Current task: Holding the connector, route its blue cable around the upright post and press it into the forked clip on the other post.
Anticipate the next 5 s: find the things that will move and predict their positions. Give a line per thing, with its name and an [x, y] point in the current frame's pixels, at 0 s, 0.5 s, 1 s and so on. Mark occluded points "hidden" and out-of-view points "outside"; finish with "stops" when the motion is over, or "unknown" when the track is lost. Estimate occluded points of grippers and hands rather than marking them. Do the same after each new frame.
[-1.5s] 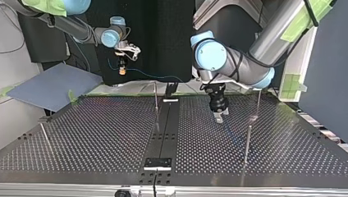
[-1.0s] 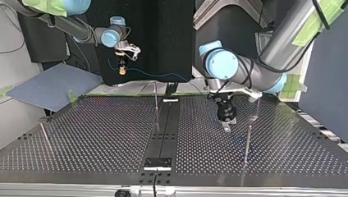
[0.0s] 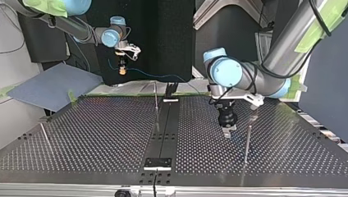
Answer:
robot's left gripper: [231, 133] [227, 128] [222, 121] [221, 117] [217, 109] [213, 104] [209, 95] [201, 94] [201, 92] [199, 89] [197, 89]

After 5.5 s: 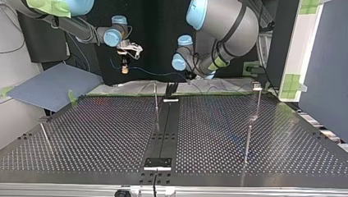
robot's left gripper: [192, 81] [181, 80] [175, 79] [175, 81] [174, 82] [176, 82] [177, 81] [178, 81] [173, 79] [167, 75] [165, 75]
robot's right gripper: [126, 69] [128, 69] [133, 71] [135, 71] [138, 71] [141, 71] [141, 71] [139, 71] [132, 72] [129, 73] [126, 75]

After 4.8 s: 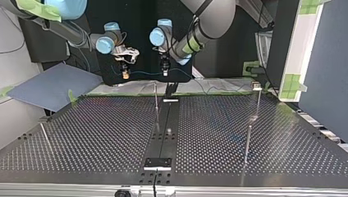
blue cable with connector: [200, 84] [199, 86] [198, 87] [198, 88] [197, 90] [196, 92] [194, 93] [194, 95] stops
robot's left gripper: [165, 74] [166, 75] [166, 78] [166, 81] [166, 85] [166, 89] [167, 92] [168, 94] [166, 91] [161, 86] [163, 88]
robot's right gripper: [127, 74] [126, 76] [126, 77] [124, 81] [124, 83] [123, 85] [122, 88] stops

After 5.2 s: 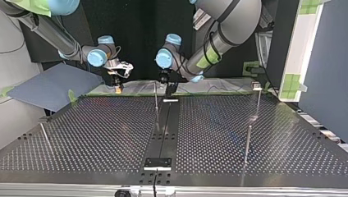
robot's left gripper: [162, 86] [161, 82] [161, 82] [160, 81] [155, 79] [157, 77] [159, 77] [160, 77] [156, 72] [158, 71] [164, 68]

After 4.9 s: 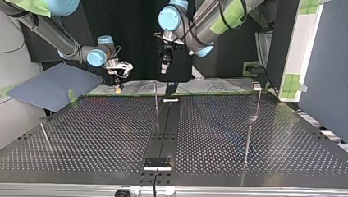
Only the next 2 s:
robot's left gripper: [163, 69] [169, 63] [173, 57] [180, 49] [186, 44]

